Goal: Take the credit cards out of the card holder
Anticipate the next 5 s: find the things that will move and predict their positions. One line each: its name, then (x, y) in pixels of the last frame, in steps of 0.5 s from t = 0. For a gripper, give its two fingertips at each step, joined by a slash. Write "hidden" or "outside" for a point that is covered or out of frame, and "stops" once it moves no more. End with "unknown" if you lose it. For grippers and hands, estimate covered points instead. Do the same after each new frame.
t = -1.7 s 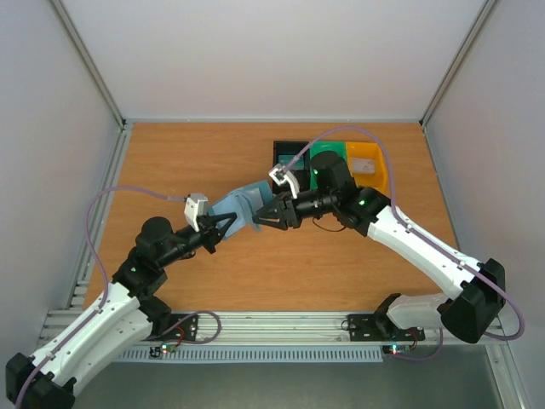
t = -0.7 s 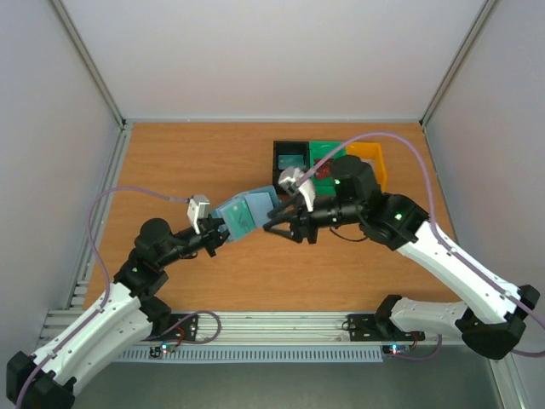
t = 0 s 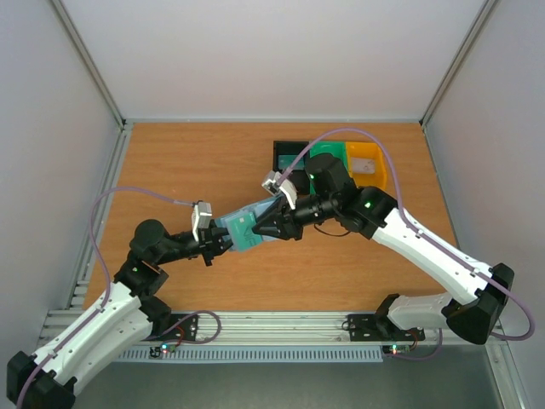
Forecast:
teal credit card: (244, 231) (247, 232) (256, 231) (251, 230) (242, 230) (241, 228) (242, 230) (243, 232) (245, 231) (248, 230) (251, 229)
robot's right gripper: (255, 230)/(255, 221) (253, 231)/(253, 230) (271, 224)/(271, 224) (266, 223)/(266, 220) (258, 230)/(259, 219) (252, 234)/(253, 222) (265, 235)/(267, 216) (275, 232)/(286, 196) (270, 217)/(270, 215) (277, 215)/(277, 213) (274, 222)/(274, 220)

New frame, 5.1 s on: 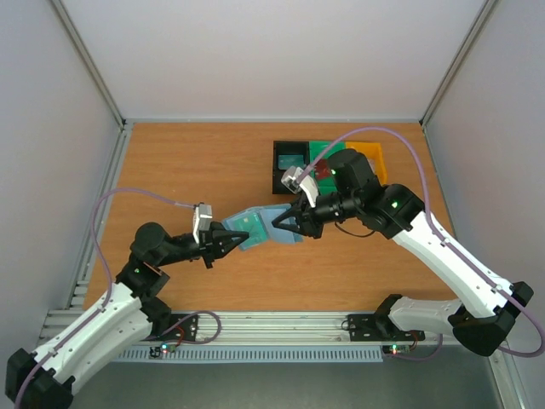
blue card holder: (262, 226) (255, 213) (254, 214) (255, 214) (256, 216) (256, 217) (257, 221) (259, 223) (260, 224) (259, 222) (251, 218)
teal credit card: (250, 229) (244, 220) (244, 222) (245, 224) (246, 225) (247, 226) (249, 229) (251, 229) (255, 229) (260, 226) (270, 220)
robot's left gripper: (247, 232)/(247, 234) (241, 223)/(242, 224) (242, 225)/(243, 226) (244, 227)/(245, 228) (245, 229)/(246, 230) (245, 229)/(246, 230) (246, 232)/(246, 234) (245, 231)/(246, 234) (246, 232)/(246, 234) (245, 229)/(245, 231) (243, 224)/(243, 226)
robot's right gripper: (274, 224)/(275, 217) (295, 218)/(298, 200) (253, 224)/(255, 213) (253, 220)/(254, 213) (253, 227)/(254, 218) (257, 224)/(259, 214) (256, 227)/(256, 226) (260, 224)/(260, 223) (268, 225)/(268, 224) (265, 227)/(264, 221) (264, 230)/(264, 228)

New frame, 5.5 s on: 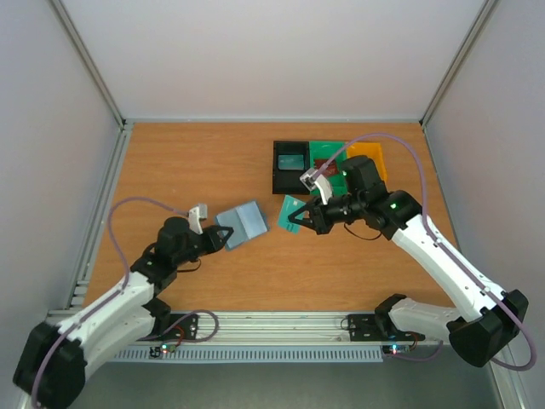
blue card holder: (242, 224) (240, 235) (239, 246) stops
teal credit card: (291, 214) (281, 228) (271, 242) (253, 253) (247, 243) (226, 222) (209, 207) (209, 209) hidden hidden hidden
robot's left gripper: (231, 231)/(232, 230) (209, 253)/(228, 242) (203, 210)/(224, 218) (244, 246)/(242, 260) (246, 244)/(246, 244) (214, 198)/(214, 198) (205, 208)/(205, 208) (205, 208)/(205, 208) (196, 235)/(200, 205) (183, 256)/(188, 226) (176, 257)/(180, 227)
robot's right gripper: (290, 218)/(290, 218) (295, 229)/(296, 229) (275, 245)/(275, 245) (248, 258)/(248, 257) (249, 257)/(248, 251) (258, 201)/(267, 170) (224, 227)/(218, 201) (220, 214)/(219, 211) (253, 182)/(253, 181) (296, 151)/(296, 150) (296, 155)/(296, 154)

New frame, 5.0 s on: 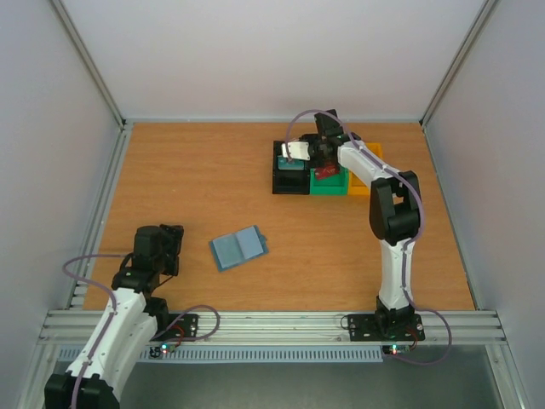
blue card holder: (238, 248) (238, 248) (238, 248) (238, 248) (238, 248) (241, 248) (243, 248) (247, 247) (250, 246) stops
robot's left gripper: (176, 257)/(180, 227) (176, 256)/(180, 227) (176, 256)/(180, 226) (176, 255)/(180, 226) (179, 252)/(188, 225) (200, 254)/(213, 230) (215, 255)/(232, 235) (219, 252)/(234, 237) (222, 248)/(232, 238) (222, 246)/(224, 243) (225, 243)/(229, 239)
robot's right gripper: (296, 155)/(296, 154) (294, 153)/(294, 153) (295, 151)/(291, 143) (298, 155)/(291, 144) (286, 136)/(289, 115) (254, 229)/(264, 217) (258, 250)/(271, 242) (248, 251)/(262, 246) (235, 248)/(248, 245) (239, 247)/(244, 247) (233, 244)/(240, 244)

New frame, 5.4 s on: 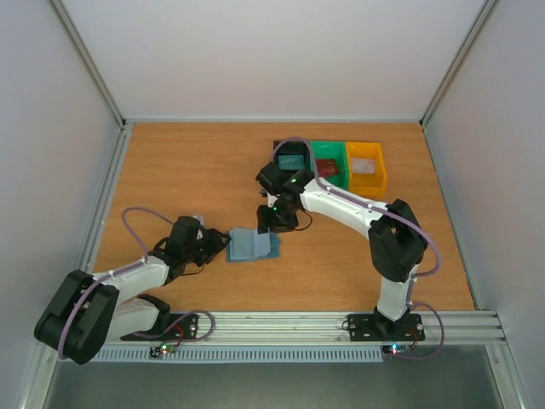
blue card holder: (253, 245) (258, 244) (263, 244) (267, 244) (272, 244) (284, 245) (300, 246) (304, 246) (306, 246) (306, 240) (306, 228)
robot's left gripper: (222, 246)/(230, 238) (226, 244)/(238, 234) (235, 242)/(243, 236) (243, 240)/(248, 236) (246, 239)/(249, 236) (261, 235)/(265, 233) (270, 240)/(274, 238) (270, 241)/(277, 237) (269, 242)/(276, 237) (271, 246)/(279, 241) (260, 234)/(276, 230)
robot's right gripper: (260, 234)/(273, 228) (267, 248)/(285, 242) (252, 243)/(265, 241) (252, 245)/(263, 243) (254, 243)/(267, 241) (267, 246)/(282, 246) (282, 247)/(289, 246) (291, 247)/(299, 246) (319, 243)/(343, 241) (307, 249)/(315, 250) (309, 229)/(311, 229)

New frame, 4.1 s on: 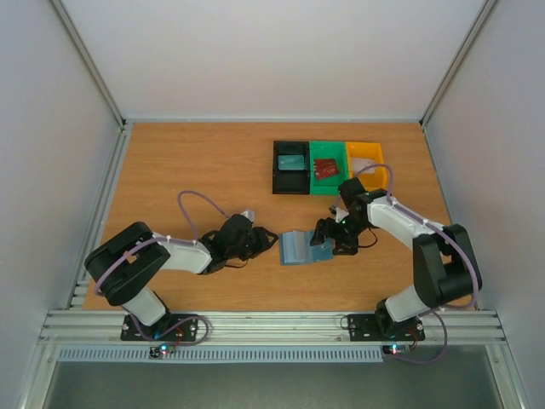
blue card holder: (306, 246) (306, 237) (307, 217) (299, 192) (287, 195) (278, 204) (275, 204) (267, 210) (263, 216) (262, 219) (269, 213)
robot's left gripper: (269, 242)/(277, 237) (270, 245)/(280, 240) (257, 228)/(273, 228) (251, 216)/(258, 231) (254, 205)/(257, 226) (253, 206)/(254, 216) (255, 211)/(255, 212) (250, 214)/(251, 215) (248, 218)/(249, 218) (249, 220)/(249, 220) (251, 215)/(255, 217)
robot's right gripper: (311, 248)/(332, 248) (309, 248)/(310, 248) (311, 215)/(312, 215) (308, 200)/(308, 198) (297, 201)/(297, 199) (294, 210)/(294, 208) (286, 213)/(284, 208) (281, 212)/(297, 179) (254, 237)/(269, 204) (255, 227)/(262, 216) (268, 217)/(268, 216)

